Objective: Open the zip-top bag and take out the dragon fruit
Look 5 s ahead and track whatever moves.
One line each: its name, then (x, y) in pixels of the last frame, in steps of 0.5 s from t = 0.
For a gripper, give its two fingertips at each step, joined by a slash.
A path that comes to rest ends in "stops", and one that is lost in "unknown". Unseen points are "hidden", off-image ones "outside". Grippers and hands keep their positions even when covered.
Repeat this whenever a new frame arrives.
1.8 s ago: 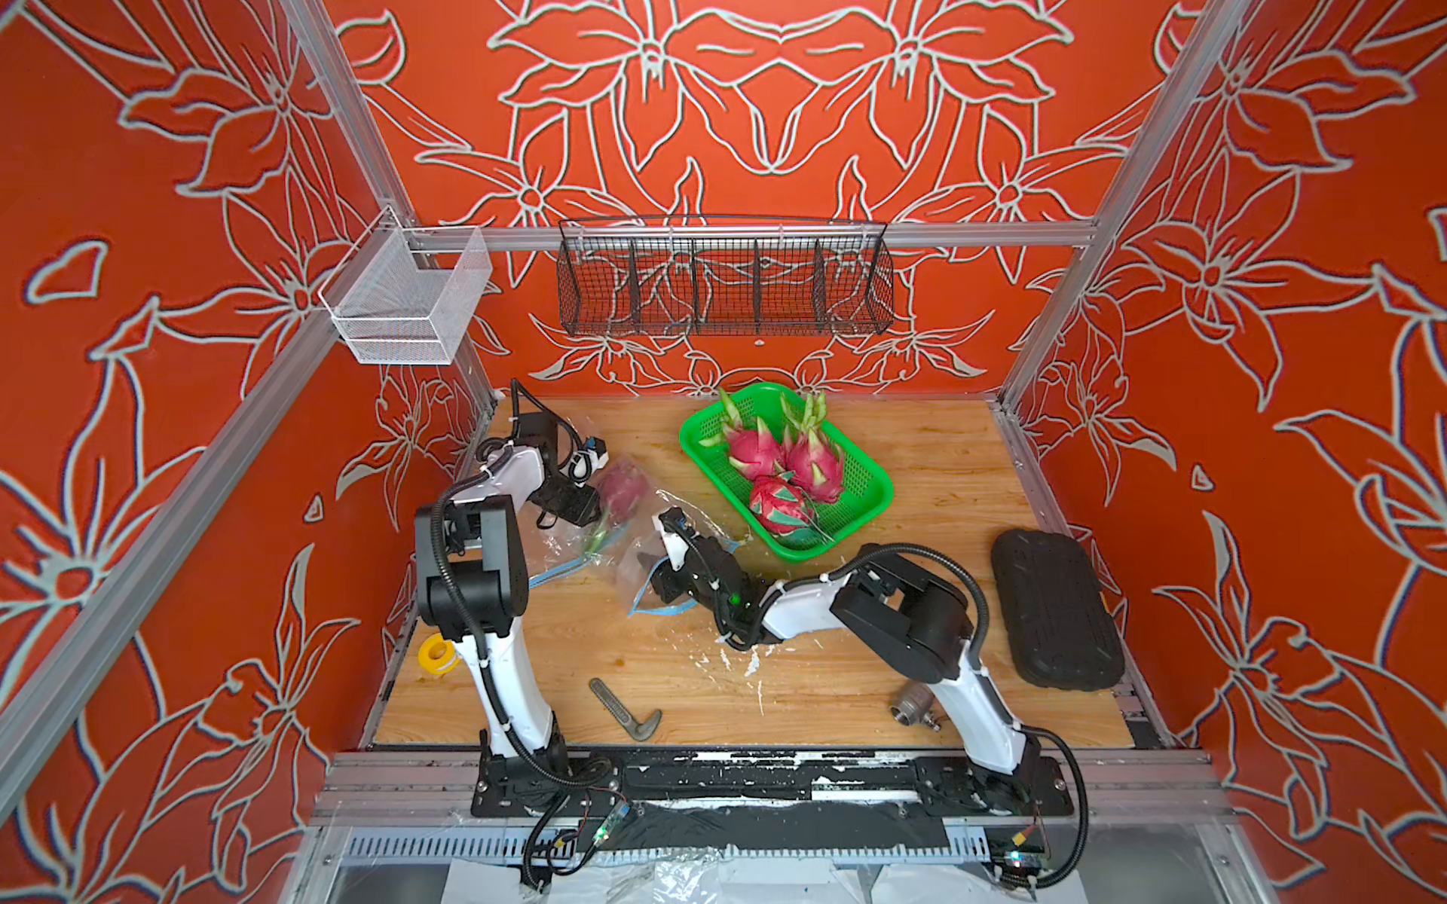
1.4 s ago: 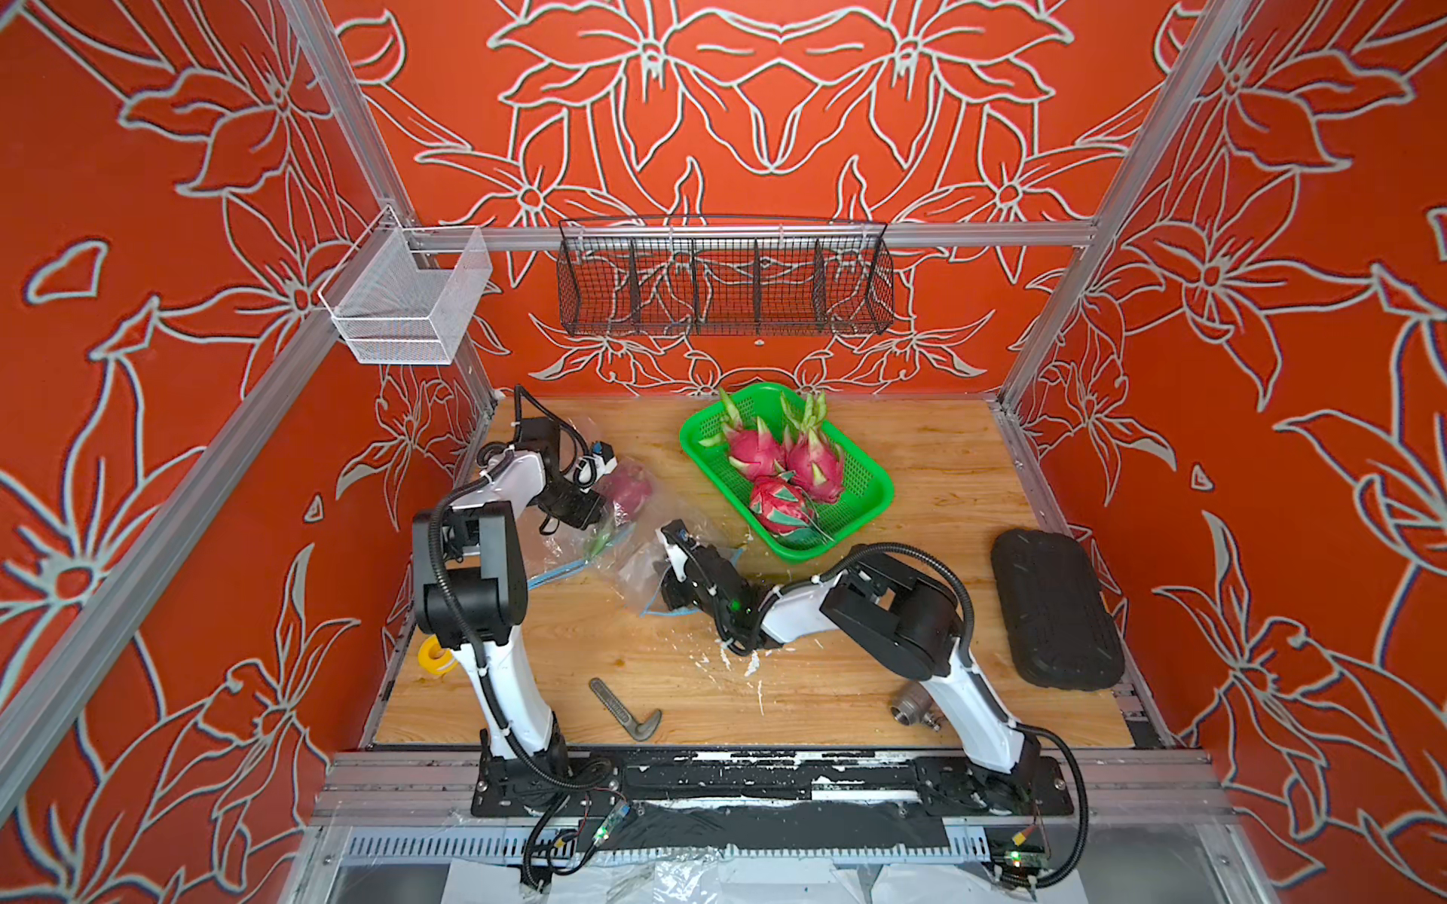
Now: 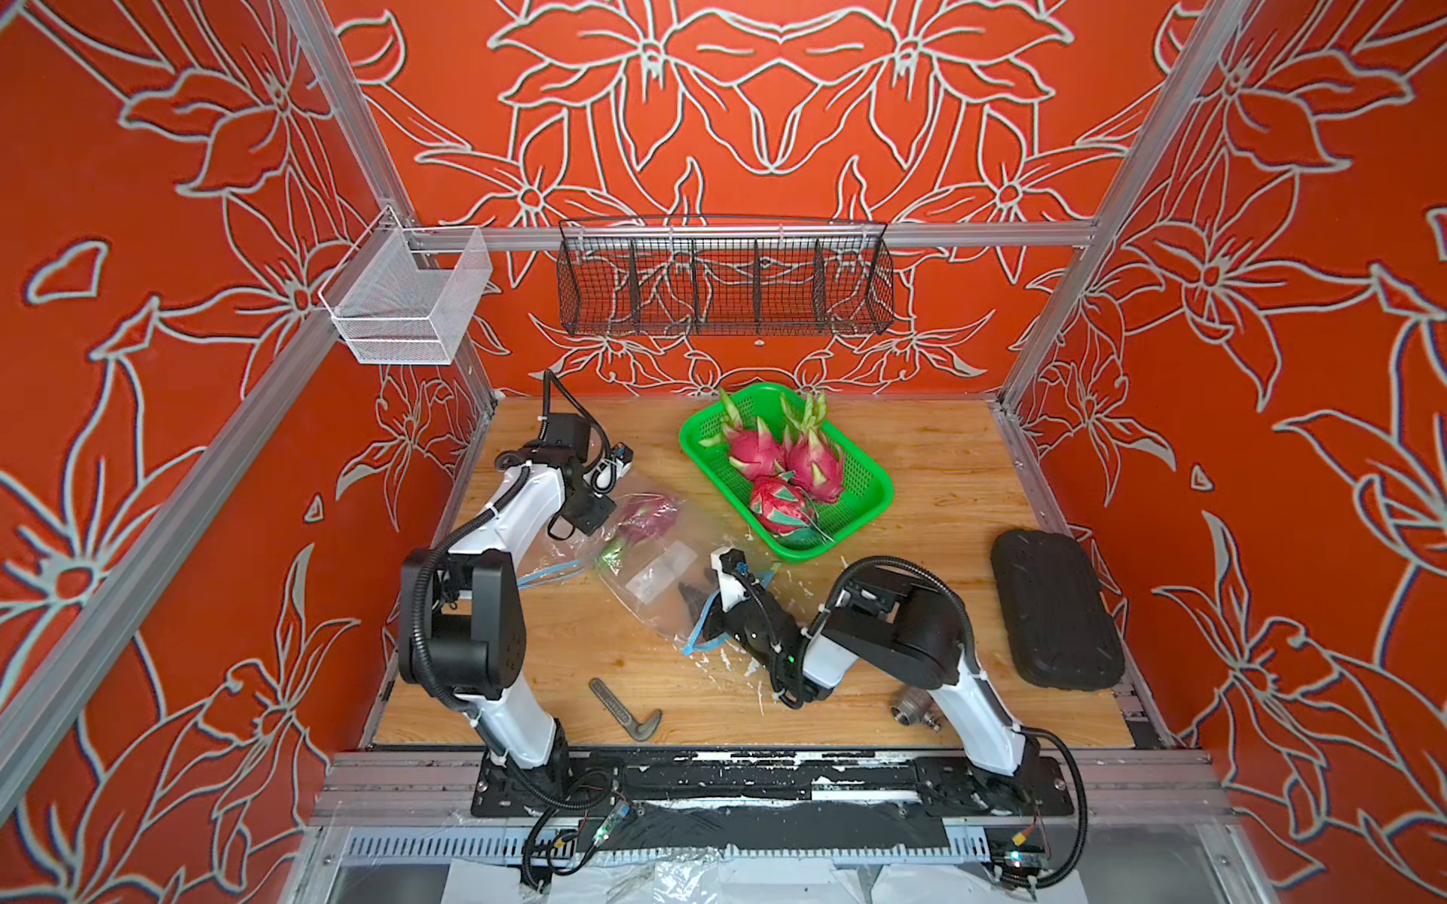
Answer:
pink dragon fruit: (642, 522) (688, 550) (691, 565) stops
clear zip-top bag with white label: (672, 574) (684, 579) (685, 586) (692, 598) (700, 603) (698, 603) (694, 602) stops
crumpled clear zip-top bag: (561, 527) (551, 510) (549, 485) stops
left gripper: (601, 527)/(613, 511) (627, 533)/(640, 516) (635, 546)/(647, 532) (657, 574)/(668, 561) (668, 584)/(679, 571) (665, 584)/(676, 570) (659, 582)/(670, 568) stops
right gripper: (681, 597)/(692, 585) (701, 615)/(714, 598) (693, 621)/(708, 608) (688, 621)/(704, 607) (684, 620)/(701, 604) (690, 621)/(706, 604) (698, 624)/(713, 605) (718, 631)/(728, 612) (715, 630)/(724, 611) (691, 618)/(705, 599) (695, 617)/(708, 598)

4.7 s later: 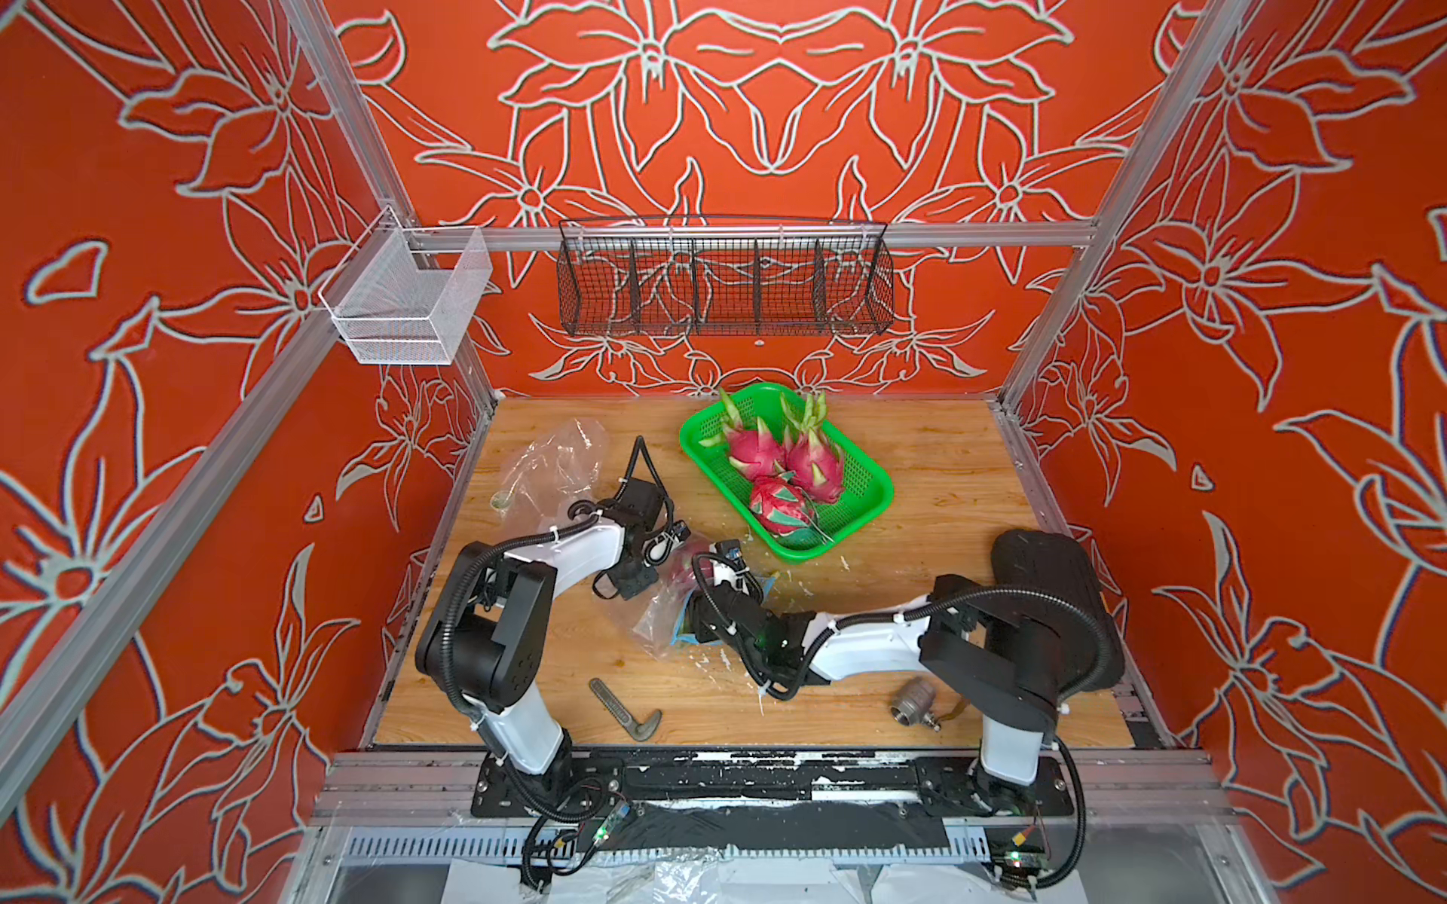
pink dragon fruit: (696, 574) (699, 574) (725, 590) (774, 603) (808, 552) (805, 445) (755, 447) (751, 453) stops
left gripper: (649, 585)/(660, 572) (649, 585)/(660, 572) (644, 573)/(656, 559) (641, 558)/(652, 544) (629, 550)/(641, 532) (613, 542)/(629, 511) (617, 545)/(629, 506) (623, 557)/(631, 520) (628, 569)/(633, 535) stops
right gripper: (683, 612)/(699, 594) (703, 619)/(715, 601) (737, 629)/(748, 612) (791, 631)/(803, 614) (828, 582)/(839, 567) (818, 484)/(830, 470) (773, 472)/(785, 459) (842, 522)/(848, 499) (911, 571)/(911, 540) (912, 561)/(915, 529) (907, 558)/(911, 527)

